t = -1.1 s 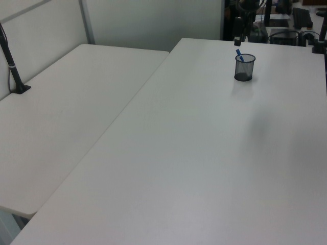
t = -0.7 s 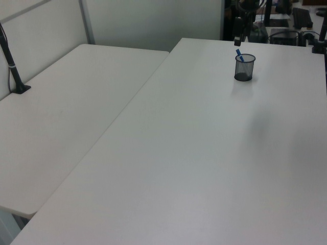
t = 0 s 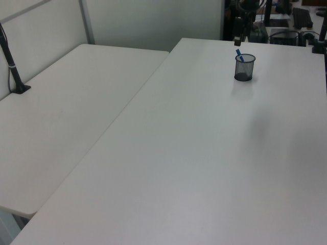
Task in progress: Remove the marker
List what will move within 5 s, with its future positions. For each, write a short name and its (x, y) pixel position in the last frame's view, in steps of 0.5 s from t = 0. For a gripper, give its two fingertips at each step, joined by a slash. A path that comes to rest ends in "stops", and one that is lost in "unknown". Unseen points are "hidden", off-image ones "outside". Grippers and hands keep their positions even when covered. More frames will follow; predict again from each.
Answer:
blue and white marker: (244, 63) (244, 63) (244, 63) (244, 63) (244, 63) (244, 63) (245, 63) (246, 60) (245, 50) (249, 43) (255, 49)
gripper: (246, 36)/(238, 45) (246, 36)/(238, 45) (250, 31)/(241, 40) (249, 20)/(244, 30) (240, 36)/(234, 46) (239, 46)/(232, 56) (240, 52)/(234, 61) (236, 54)/(235, 56) (234, 45)/(233, 46) (238, 23)/(237, 24) (240, 43)/(239, 44)

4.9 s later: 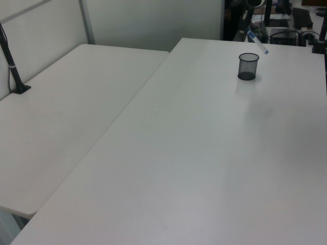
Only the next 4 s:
blue and white marker: (257, 41) (245, 77) (238, 91) (233, 97) (230, 102) stops
gripper: (242, 35)/(241, 36) (231, 73)/(230, 74) (223, 88)/(222, 89) (218, 96)/(218, 97) (219, 91)/(214, 99) (219, 76)/(212, 86) (233, 42)/(226, 53) (251, 29)/(243, 39) (248, 30)/(240, 39)

